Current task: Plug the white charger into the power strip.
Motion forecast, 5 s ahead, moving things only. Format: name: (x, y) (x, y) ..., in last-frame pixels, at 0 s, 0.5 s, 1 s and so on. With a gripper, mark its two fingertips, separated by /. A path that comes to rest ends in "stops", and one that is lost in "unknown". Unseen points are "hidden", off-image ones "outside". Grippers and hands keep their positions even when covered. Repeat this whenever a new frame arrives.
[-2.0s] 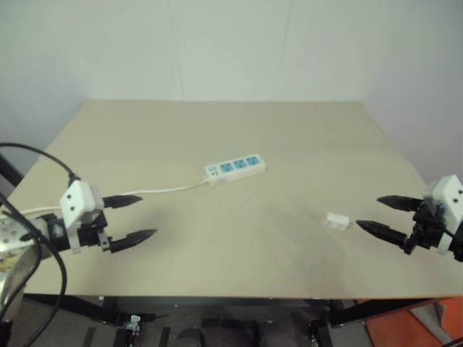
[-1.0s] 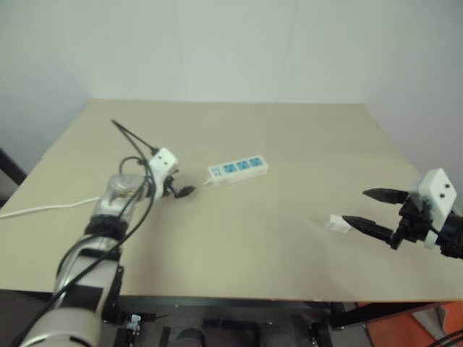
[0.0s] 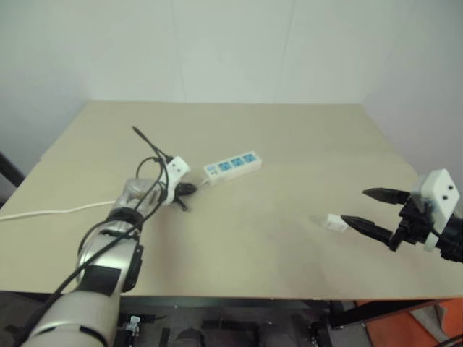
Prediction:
white power strip with blue sockets: (233, 168) (253, 215) (252, 216) (255, 217) (262, 216) (258, 224) (254, 232) (252, 238) (255, 240) (256, 244) (257, 245)
left gripper: (195, 187)/(198, 189) (205, 232)/(206, 236) (195, 220)/(200, 242) (227, 210)/(237, 236) (235, 207)/(244, 233) (232, 213)/(239, 239) (230, 219)/(234, 245) (229, 223)/(233, 249) (232, 224)/(234, 252) (234, 227)/(235, 255) (234, 228)/(236, 256)
right gripper: (362, 192)/(340, 216) (360, 193)/(338, 218) (357, 192)/(336, 216) (357, 192)/(336, 216) (357, 192)/(335, 217) (353, 191)/(333, 216) (349, 190)/(330, 216) (342, 189)/(326, 215) (333, 195)/(324, 221) (333, 205)/(328, 229) (331, 213)/(329, 238)

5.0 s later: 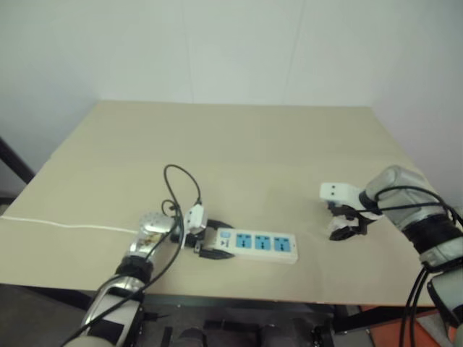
white charger: (343, 227) (338, 215) (308, 201) (256, 199) (244, 219) (243, 224) (242, 227) (242, 231) (247, 233) (242, 233) (242, 233)
right gripper: (331, 213)/(329, 239) (326, 210)/(324, 225) (299, 197)/(294, 207) (252, 186)/(244, 196) (238, 207)/(232, 217) (237, 213)/(232, 223) (236, 215)/(231, 226) (236, 219)/(230, 230) (241, 221)/(236, 234) (236, 223)/(231, 237) (237, 221)/(233, 252)

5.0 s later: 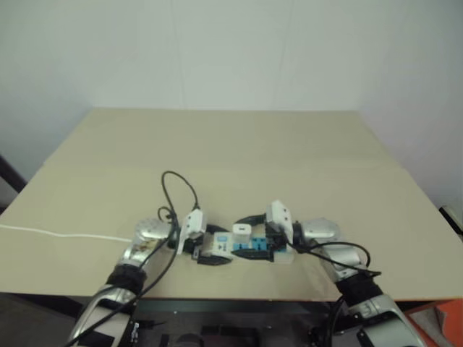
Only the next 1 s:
left gripper: (230, 231)/(232, 261) (216, 225)/(215, 257) (189, 216)/(189, 249)
right gripper: (235, 222)/(231, 252) (264, 215)/(260, 243) (310, 207)/(303, 236)

